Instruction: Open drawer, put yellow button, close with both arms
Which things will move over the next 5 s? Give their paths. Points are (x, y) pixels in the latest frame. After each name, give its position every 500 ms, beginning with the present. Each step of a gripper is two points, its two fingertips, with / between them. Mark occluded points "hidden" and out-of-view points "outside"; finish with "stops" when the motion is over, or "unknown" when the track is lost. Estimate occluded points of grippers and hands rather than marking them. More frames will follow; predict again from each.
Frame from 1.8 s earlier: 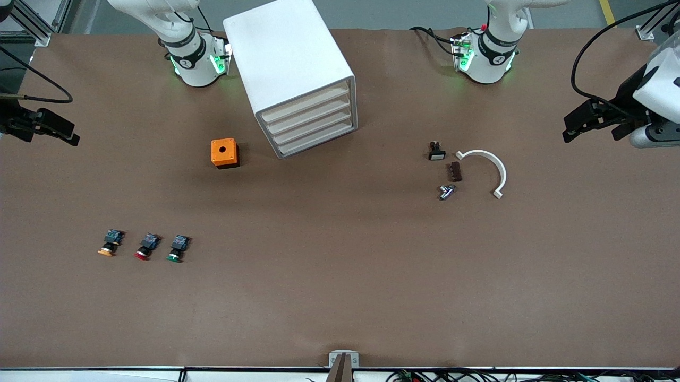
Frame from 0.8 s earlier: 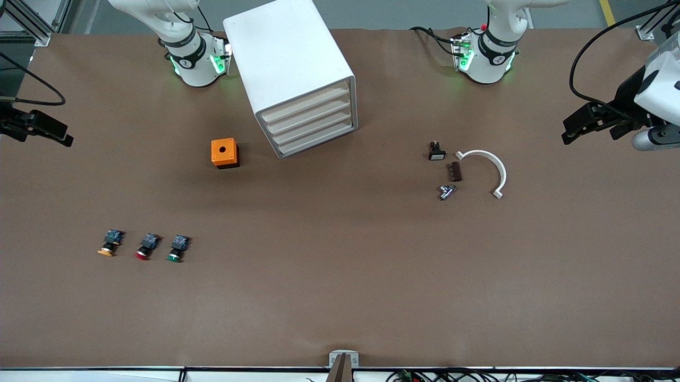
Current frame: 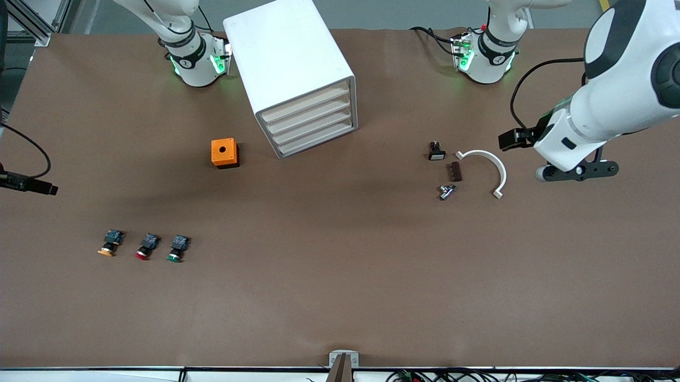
yellow push button: (110, 243) (110, 243) (110, 243) (110, 243) (110, 243) (110, 243) (108, 248) (101, 244) (95, 231) (94, 217) (102, 208)
robot's left gripper: (502, 147)/(542, 144) (469, 153)/(505, 152) (464, 160)/(498, 149) (439, 165)/(465, 143) (415, 166)/(432, 138) (380, 155)/(389, 127) (347, 136)/(352, 110) (321, 133)/(320, 108) (312, 125)/(310, 101) (310, 123)/(308, 99) (307, 114)/(305, 94)
robot's right gripper: (20, 184)/(55, 192) (47, 208)/(76, 217) (73, 228)/(100, 238) (89, 233)/(116, 241) (101, 227)/(127, 232) (109, 232)/(121, 234) (108, 234)/(120, 236) (103, 233)/(115, 235) (96, 215)/(109, 217) (95, 198)/(109, 201) (107, 188)/(122, 193)

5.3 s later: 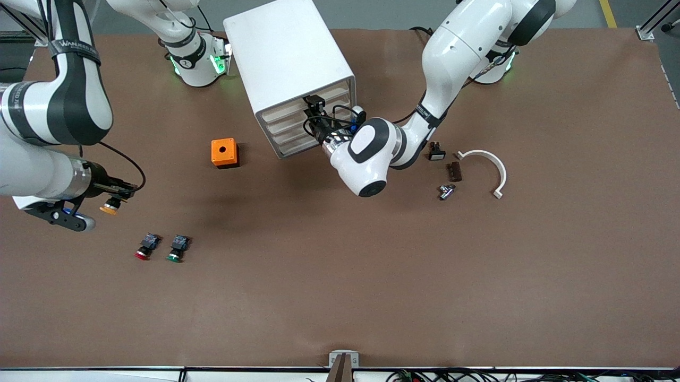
yellow push button: (113, 203) (122, 199) (132, 195) (142, 189) (150, 185) (154, 184) (166, 180) (218, 152) (259, 135) (292, 126) (304, 129)
white cabinet drawer: (291, 65) (291, 65) (293, 69) (296, 75) (299, 83) (303, 90) (307, 99) (310, 105) stops
robot's left gripper: (304, 107)/(303, 95) (304, 103)/(304, 99) (307, 103)/(307, 100) (312, 110)/(311, 107) (315, 116)/(315, 113) (319, 123)/(318, 119) (325, 132)/(324, 129) (333, 143)/(332, 137) (340, 152)/(336, 130) (344, 153)/(342, 128) (364, 161)/(368, 132)
robot's right gripper: (119, 183)/(133, 188) (128, 179)/(143, 185) (137, 176)/(151, 183) (152, 169)/(166, 177) (161, 164)/(175, 172) (162, 164)/(176, 172) (174, 160)/(188, 169) (229, 136)/(241, 147) (279, 115)/(288, 128) (303, 113)/(311, 125) (314, 118)/(321, 130)

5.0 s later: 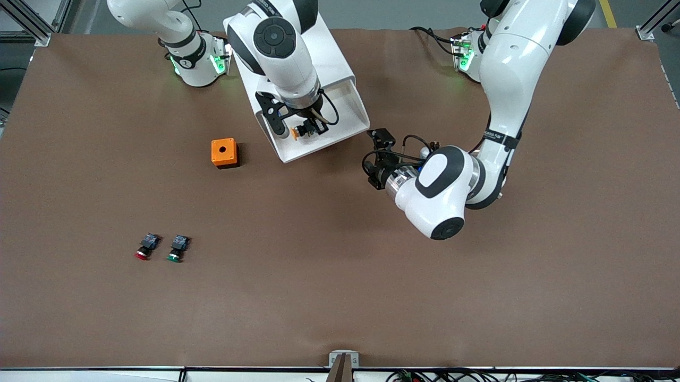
white cabinet drawer: (309, 106) (309, 106) (309, 106) (309, 106) (309, 106) (307, 101) (301, 88) (295, 75) (294, 71) stops
robot's left gripper: (365, 161)/(369, 132) (384, 166)/(396, 137) (403, 180)/(423, 155) (397, 193)/(424, 172) (366, 181)/(396, 167) (332, 167)/(361, 153) (317, 151)/(344, 136) (303, 132)/(329, 116) (298, 124)/(324, 109) (299, 126)/(325, 111) (324, 162)/(352, 147)
robot's right gripper: (314, 119)/(321, 130) (316, 122)/(322, 133) (316, 117)/(326, 133) (280, 82)/(298, 114) (165, 91)/(195, 115) (43, 105)/(78, 118) (3, 111)/(43, 120) (12, 118)/(58, 123) (13, 125)/(59, 129) outside/(46, 124) outside/(47, 124)

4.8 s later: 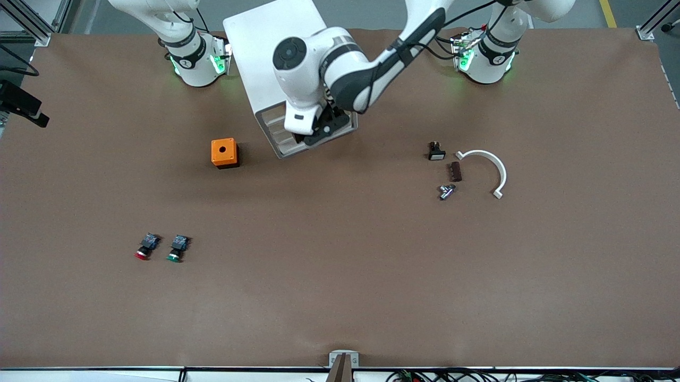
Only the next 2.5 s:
robot's left gripper: (309, 142)/(335, 126) (349, 181)/(380, 169) (420, 211)/(456, 206) (496, 216)/(536, 215) (564, 194)/(610, 193) (580, 144)/(628, 141)

